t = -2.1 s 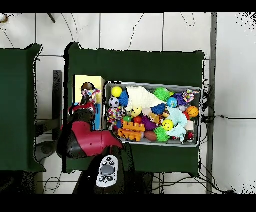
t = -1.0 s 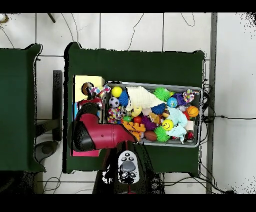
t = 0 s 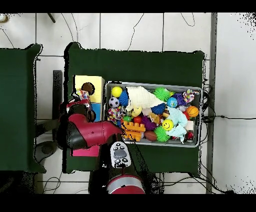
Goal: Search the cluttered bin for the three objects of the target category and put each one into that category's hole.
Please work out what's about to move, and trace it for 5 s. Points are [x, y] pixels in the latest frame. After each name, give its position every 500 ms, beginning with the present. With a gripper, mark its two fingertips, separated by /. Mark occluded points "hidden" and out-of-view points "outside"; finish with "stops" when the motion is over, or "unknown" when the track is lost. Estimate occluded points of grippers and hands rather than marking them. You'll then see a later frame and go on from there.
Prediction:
multicolored polka-dot cloth: [80, 95] [72, 88] [71, 86] [76, 86] [82, 84] [85, 84] stops
gripper: [80, 95]/[80, 95] [73, 88]/[73, 88] [71, 86]/[71, 86] [79, 86]/[79, 86] [88, 83]/[88, 83] [94, 85]/[94, 85] [96, 87]/[96, 87] [96, 85]/[96, 85] [94, 83]/[94, 83] [93, 83]/[93, 83] [92, 87]/[92, 87]

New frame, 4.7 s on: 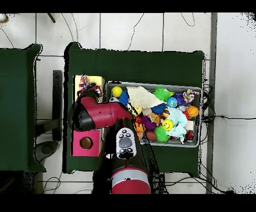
multicolored polka-dot cloth: [85, 83] [87, 85] [88, 87] stops
gripper: [93, 84]/[93, 84] [92, 89]/[92, 89] [91, 91]/[91, 91] [89, 90]/[89, 90] [89, 90]/[89, 90] [86, 89]/[91, 87] stops

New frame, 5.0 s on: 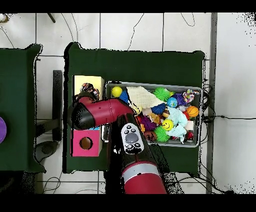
gripper: [86, 91]/[92, 88] [86, 91]/[92, 88] [83, 90]/[91, 87] [83, 90]/[90, 86] [83, 91]/[91, 88] [86, 98]/[93, 95] [87, 101]/[94, 98] [86, 100]/[94, 97] [87, 101]/[94, 98] [90, 102]/[97, 98] [111, 105]/[119, 102]

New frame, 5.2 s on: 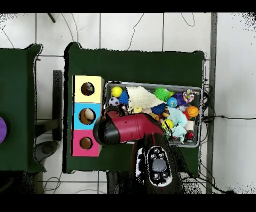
gripper: [114, 106]/[122, 103] [114, 108]/[122, 105] [112, 111]/[119, 108] [109, 114]/[116, 110] [108, 118]/[115, 114] [114, 119]/[120, 115] [116, 115]/[122, 111] [115, 111]/[121, 107] [111, 111]/[118, 107] [110, 115]/[117, 112] [112, 116]/[115, 114]

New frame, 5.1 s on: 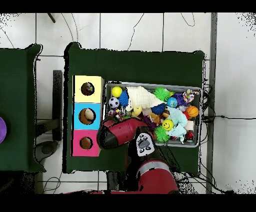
multicolored polka-dot cloth: [115, 114] [115, 114] [116, 113] [119, 108] [117, 106] [111, 106] [105, 108] [93, 110] [86, 108] [89, 103] [88, 96]
gripper: [112, 116]/[115, 114] [113, 115]/[113, 115] [114, 113]/[114, 113] [123, 107]/[123, 107] [121, 108]/[121, 108] [113, 109]/[113, 109] [103, 114]/[103, 114] [88, 116]/[88, 116] [83, 115]/[83, 115] [88, 111]/[88, 111] [86, 105]/[86, 105]

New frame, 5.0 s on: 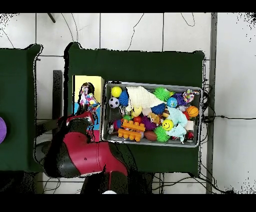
multicolored polka-dot cloth: [88, 97] [89, 92] [93, 93] [93, 94] [92, 94] [91, 92] [89, 90] [88, 88] [88, 87] stops
gripper: [86, 105]/[86, 105] [88, 98]/[88, 98] [92, 101]/[92, 101] [95, 104]/[95, 104] [96, 103]/[96, 103] [94, 101]/[94, 101] [89, 99]/[89, 99] [86, 94]/[86, 94] [88, 95]/[88, 95] [89, 92]/[89, 92] [90, 91]/[90, 91]

